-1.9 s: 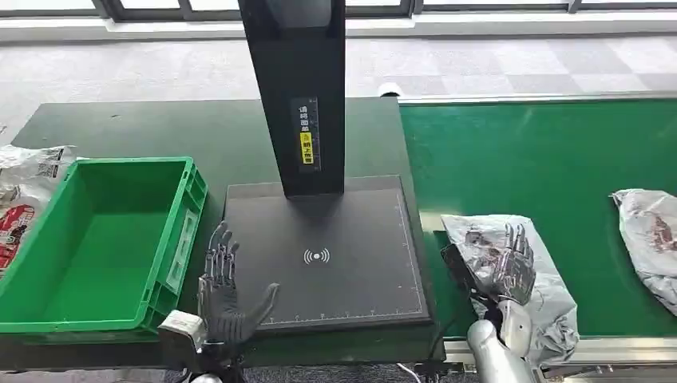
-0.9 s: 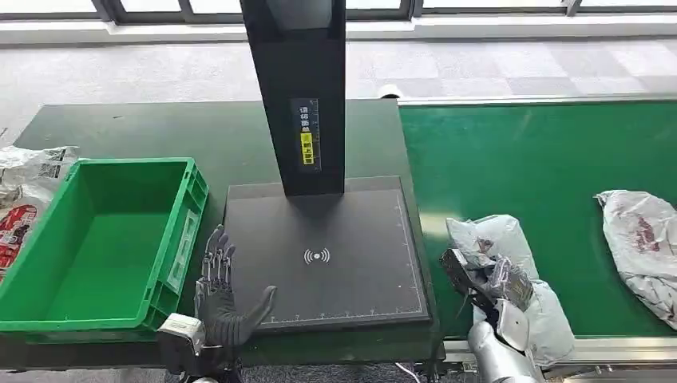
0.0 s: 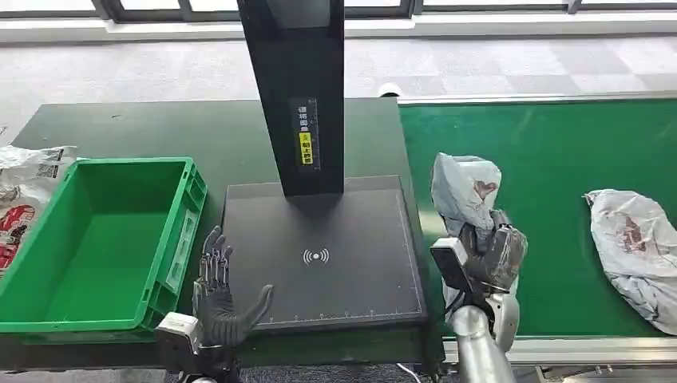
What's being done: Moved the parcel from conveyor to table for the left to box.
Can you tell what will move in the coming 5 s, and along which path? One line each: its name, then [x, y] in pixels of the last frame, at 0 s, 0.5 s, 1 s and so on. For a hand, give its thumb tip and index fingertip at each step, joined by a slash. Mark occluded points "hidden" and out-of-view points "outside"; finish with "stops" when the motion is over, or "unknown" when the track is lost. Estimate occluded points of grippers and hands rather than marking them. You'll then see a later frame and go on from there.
grey plastic parcel with faded red mark: [474, 233] [432, 211] [347, 215] [336, 241] [328, 251] [327, 251] [327, 251] [330, 249] [335, 245] [341, 248] [265, 224]
grey plastic parcel with dark red logo: [637, 259] [630, 260] [624, 260] [619, 261] [612, 261] [605, 262] [599, 263] [592, 265] [585, 267] [578, 267] [570, 265]
left robot hand: [270, 287]/[230, 249] [271, 285]/[231, 247] [275, 279]/[235, 241] [279, 276]/[239, 238] [281, 276]/[241, 240] [284, 277]/[242, 239] [307, 268]/[267, 218] [330, 262]/[301, 214] [345, 264]/[330, 230] [354, 264]/[348, 241] [269, 234]/[251, 211]
right robot hand: [468, 227]/[495, 213] [428, 211]/[456, 193] [334, 209]/[346, 185] [315, 234]/[315, 207] [308, 239]/[319, 188] [325, 234]/[396, 161] [327, 242]/[421, 163] [319, 248]/[411, 167] [317, 248]/[406, 168] [313, 250]/[397, 171] [310, 253]/[389, 177]

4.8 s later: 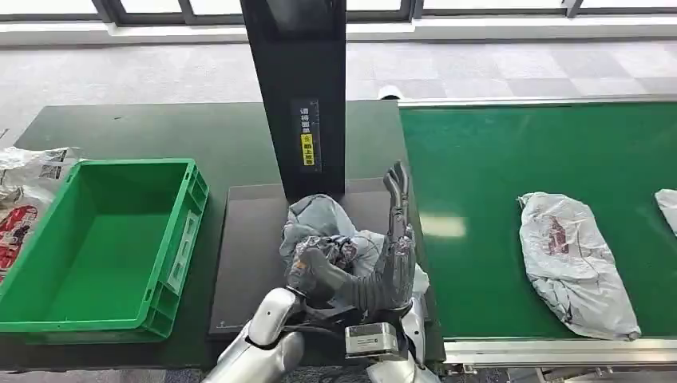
grey plastic parcel with faded red mark: [345, 254] [146, 180] [133, 200] [121, 219] [108, 239] [106, 241] [104, 244] [103, 245] stops
grey plastic parcel with dark red logo: [573, 266] [564, 264] [556, 264] [548, 264] [540, 264] [532, 264] [524, 264] [516, 264] [507, 264] [499, 264] [491, 264]
flat white parcel with red lettering: [671, 214] [670, 220] [669, 225] [668, 231] [667, 236] [665, 241] [663, 247] [659, 250] [655, 253] [651, 255] [644, 256]
left robot hand: [354, 264]/[349, 244] [141, 187]/[104, 160] [114, 197]/[71, 171] [88, 206]/[37, 182] [61, 216]/[4, 193] [69, 215]/[13, 185] [77, 215]/[22, 178] [67, 217]/[20, 190] [45, 221]/[10, 216] [23, 225]/[0, 241] [128, 240]/[102, 227]
right robot hand: [309, 253]/[388, 175] [311, 254]/[389, 180] [311, 254]/[389, 180] [310, 254]/[388, 179] [310, 254]/[387, 179] [312, 253]/[387, 179] [314, 253]/[386, 180] [330, 251]/[401, 183] [356, 248]/[426, 187] [381, 244]/[451, 191] [422, 238]/[489, 194]

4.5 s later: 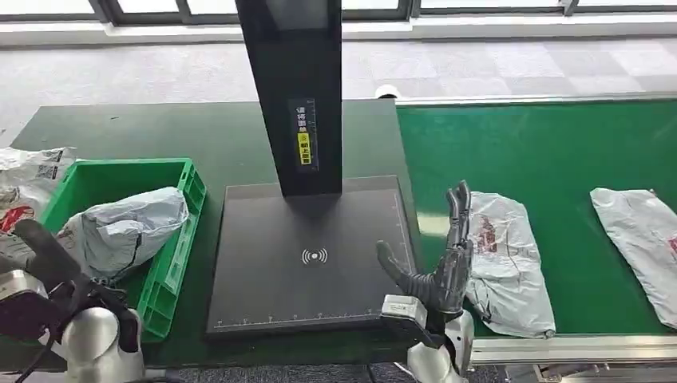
grey plastic parcel with dark red logo: [499, 264] [491, 264] [483, 264] [476, 263] [471, 263] [465, 262] [463, 264] [465, 269] [463, 269] [470, 273] [473, 273]
flat white parcel with red lettering: [651, 255] [644, 256] [638, 257] [632, 258] [626, 258] [620, 259] [612, 260] [607, 260] [601, 260] [597, 261] [589, 260]
left robot hand: [23, 225]/[0, 241] [128, 240]/[102, 227] [232, 254]/[204, 212] [252, 260]/[223, 214] [251, 264]/[222, 219] [250, 268]/[221, 224] [249, 269]/[221, 228] [246, 271]/[217, 230] stops
right robot hand: [381, 244]/[451, 191] [422, 238]/[489, 194] [463, 232]/[527, 196] [463, 237]/[514, 204] [452, 245]/[488, 214] [442, 252]/[462, 223] [442, 257]/[456, 239] [443, 259]/[453, 245] [443, 259]/[452, 248] [450, 262]/[459, 249] [457, 245]/[465, 234]

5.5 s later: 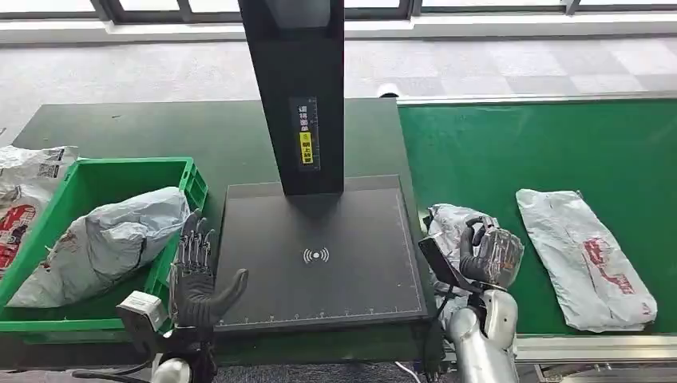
grey plastic parcel with dark red logo: [471, 275] [468, 275] [465, 275] [461, 275] [458, 274] [457, 275] [460, 261] [451, 209] [348, 235] [328, 249] [326, 254]
flat white parcel with red lettering: [582, 261] [574, 261] [566, 261] [557, 261] [547, 261] [541, 262] [535, 262] [529, 262] [522, 262] [513, 262] [505, 262]
right robot hand: [467, 230]/[475, 220] [455, 230]/[479, 200] [452, 242]/[491, 205] [454, 260]/[492, 227] [457, 275]/[483, 250] [458, 276]/[479, 256] [463, 267]/[483, 252] [462, 228]/[491, 217] [364, 238]/[381, 220] [345, 246]/[358, 226] [342, 254]/[360, 222]

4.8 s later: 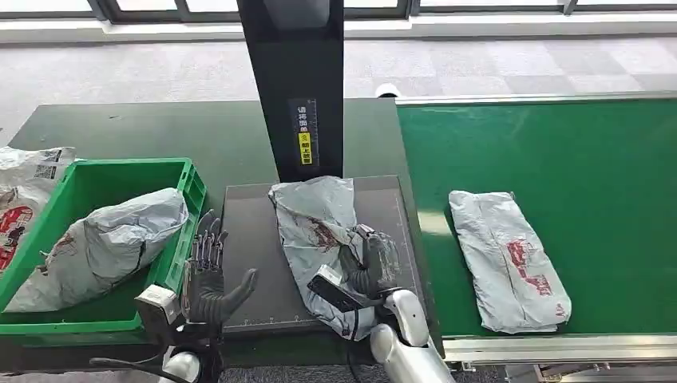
grey plastic parcel with dark red logo: [327, 252] [325, 258] [325, 262] [329, 265] [332, 266] [335, 268] [340, 269] [342, 269] [319, 257] [220, 195] [120, 147]
flat white parcel with red lettering: [508, 262] [500, 262] [492, 262] [485, 262] [477, 262] [469, 263] [466, 265] stops
left robot hand: [255, 271]/[225, 233] [254, 270]/[225, 232] [253, 269]/[223, 231] [272, 258]/[235, 209] [309, 250]/[276, 199] [355, 256]/[338, 221] [371, 267]/[354, 234] [361, 271]/[350, 249] [338, 263]/[332, 240] [250, 208]/[240, 183] [160, 165]/[139, 138]
right robot hand: [344, 248]/[359, 227] [340, 263]/[361, 213] [338, 263]/[369, 196] [384, 228]/[468, 164] [426, 205]/[556, 140] [431, 204]/[564, 140] [435, 203]/[568, 140] [435, 203]/[568, 140] [435, 204]/[566, 142] [440, 207]/[570, 148] [450, 209]/[581, 154]

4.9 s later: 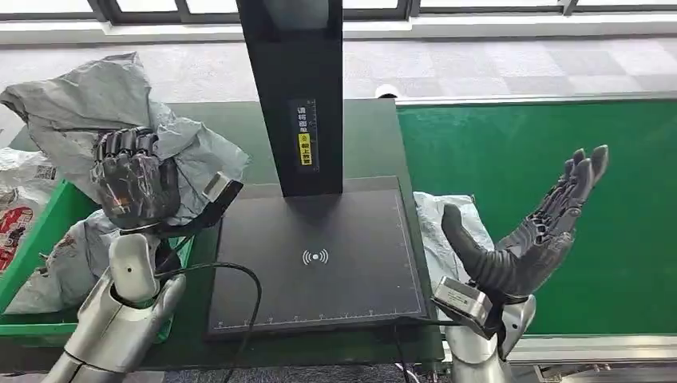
grey plastic parcel with faded red mark: [99, 253] [99, 253] [99, 253] [99, 253] [99, 253] [99, 254] [99, 260] [96, 266] stops
grey plastic parcel with dark red logo: [127, 143] [90, 164] [53, 185] [53, 187] [54, 188] [55, 196] [62, 227] [66, 237] stops
left robot hand: [171, 162]/[152, 134] [113, 176]/[86, 153] [54, 190]/[20, 172] [58, 194]/[27, 178] [59, 194]/[29, 178] [66, 199]/[38, 184] [98, 223]/[74, 210] [115, 229]/[93, 218] [116, 230]/[95, 219] [120, 228]/[93, 205] [92, 234]/[50, 216]
right robot hand: [449, 207]/[580, 152] [454, 213]/[585, 159] [459, 219]/[591, 166] [459, 219]/[591, 166] [459, 219]/[591, 166] [458, 220]/[590, 167] [453, 223]/[583, 171] [450, 225]/[577, 172] [451, 225]/[578, 172] [451, 225]/[578, 172] [460, 226]/[589, 175]

